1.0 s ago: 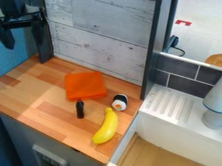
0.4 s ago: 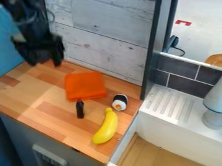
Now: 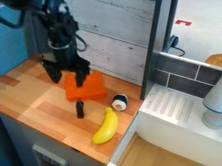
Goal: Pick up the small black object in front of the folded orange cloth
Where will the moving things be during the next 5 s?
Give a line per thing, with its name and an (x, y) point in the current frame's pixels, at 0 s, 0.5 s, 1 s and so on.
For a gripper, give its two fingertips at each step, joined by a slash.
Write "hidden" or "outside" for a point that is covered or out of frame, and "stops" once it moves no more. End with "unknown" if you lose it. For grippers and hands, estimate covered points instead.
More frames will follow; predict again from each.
small black bottle: (80, 109) (80, 109) (81, 109) (83, 109) (85, 109) (83, 103) (66, 82) (48, 71) (43, 66) (45, 65) (45, 65)
black robot gripper: (56, 83)/(79, 87) (64, 90)/(87, 93) (70, 98)/(90, 100) (77, 105)/(93, 107) (83, 105)/(92, 106) (80, 98)/(87, 99) (62, 77)/(68, 78) (44, 67)/(50, 67) (38, 63)/(44, 63) (39, 62)/(47, 61) (37, 62)/(51, 60)

